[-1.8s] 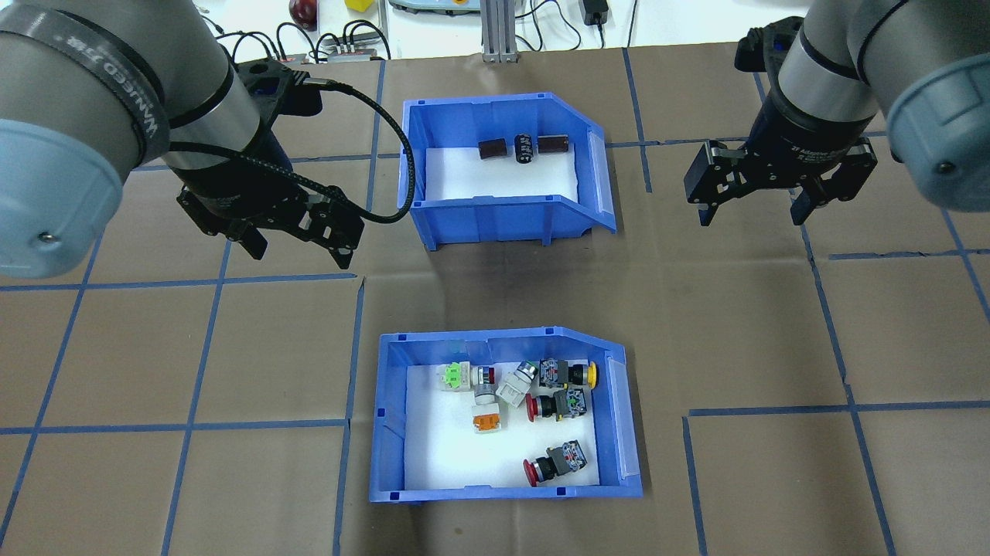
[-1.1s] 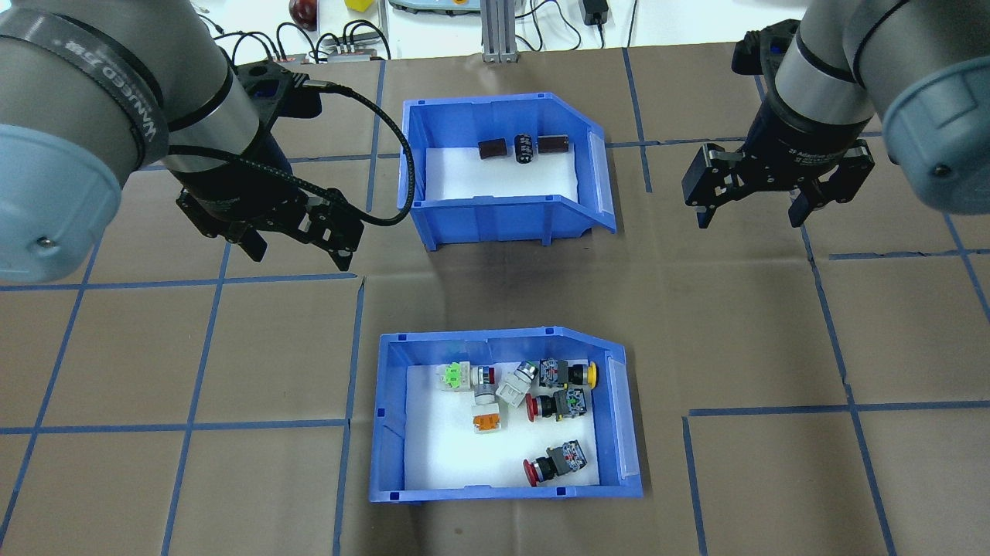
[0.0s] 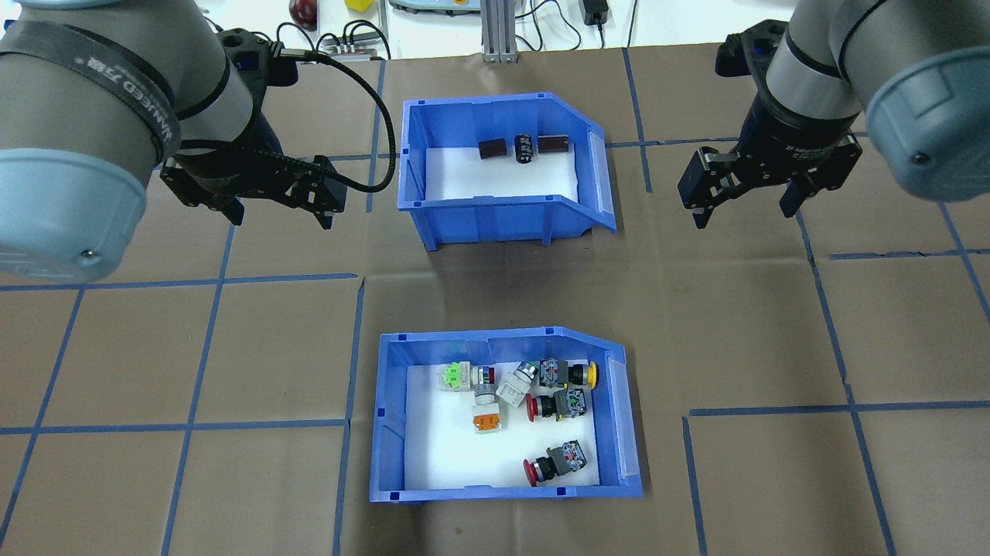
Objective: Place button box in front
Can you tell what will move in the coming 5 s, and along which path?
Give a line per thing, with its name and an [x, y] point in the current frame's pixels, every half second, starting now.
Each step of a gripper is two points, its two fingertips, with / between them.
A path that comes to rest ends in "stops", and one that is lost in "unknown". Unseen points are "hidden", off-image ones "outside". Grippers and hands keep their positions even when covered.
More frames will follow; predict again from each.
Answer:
blue bin with push buttons: [504, 415] [504, 415] [504, 415] [504, 415] [504, 415] [504, 415] [504, 415] [505, 417] [511, 425] [482, 368] [454, 270]
blue bin with dark capacitors: [506, 170] [506, 170] [506, 170] [506, 170] [506, 170] [506, 170] [506, 170] [513, 166] [548, 145] [632, 120] [724, 128]
robot's left gripper: [244, 217]/[325, 222] [255, 252]/[337, 232] [300, 394]/[360, 325] [391, 515]/[414, 428] [458, 549]/[463, 465] outside/[470, 482] outside/[472, 492] [481, 520]/[482, 505] [506, 517]/[506, 517] [474, 458]/[474, 458] [436, 340]/[436, 340]
robot's right gripper: [701, 220]/[783, 211] [687, 206]/[759, 185] [627, 187]/[674, 146] [516, 180]/[538, 130] [460, 198]/[473, 150] [467, 219]/[472, 172] [479, 230]/[481, 211] [479, 215]/[479, 212] [509, 178]/[509, 175] [605, 144]/[605, 142] [718, 153]/[717, 151]

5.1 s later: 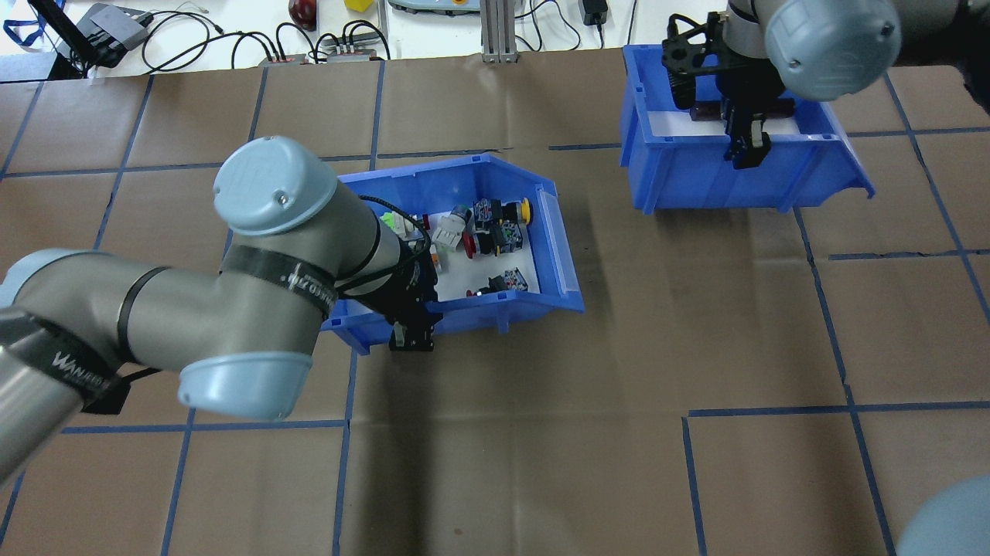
blue bin with push buttons: [449, 252] [483, 190] [507, 153] stops
blue bin with dark capacitors: [741, 130] [773, 178] [798, 217] [800, 224] [799, 249] [769, 287] [711, 312] [627, 322] [583, 331] [570, 337] [565, 343]
robot's left gripper: [439, 317]/[439, 317] [484, 215]/[484, 215] [500, 208]/[503, 181] [501, 213]/[512, 171] [431, 183]/[464, 140] [274, 146]/[352, 113] [184, 161]/[278, 157] [177, 181]/[267, 189] [180, 168]/[270, 176] [204, 170]/[290, 175] [208, 176]/[294, 181]
robot's right gripper: [733, 161]/[732, 158] [779, 220]/[778, 217] [800, 260]/[800, 257] [801, 269]/[801, 265] [799, 297]/[798, 293] [763, 343]/[763, 338] [693, 371]/[693, 366] [595, 384]/[596, 379] [551, 400]/[551, 394] [549, 427]/[546, 376] [550, 433]/[546, 361]

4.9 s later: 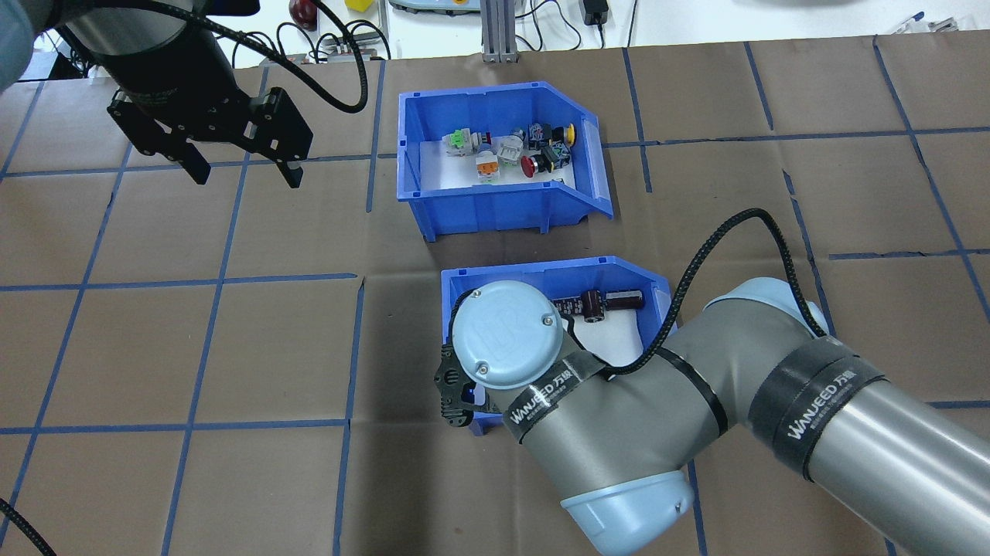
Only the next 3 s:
robot's left gripper: [208, 176]/[294, 180] [208, 177]/[294, 182] [206, 178]/[292, 182] [178, 181]/[264, 182] [173, 184]/[256, 181] [174, 183]/[257, 181] [185, 189]/[265, 186]
robot's right gripper: [549, 434]/[545, 363] [567, 406]/[567, 330] [629, 316]/[656, 246] [678, 236]/[752, 199] [692, 201]/[777, 199] [702, 198]/[787, 201] [703, 197]/[788, 201]

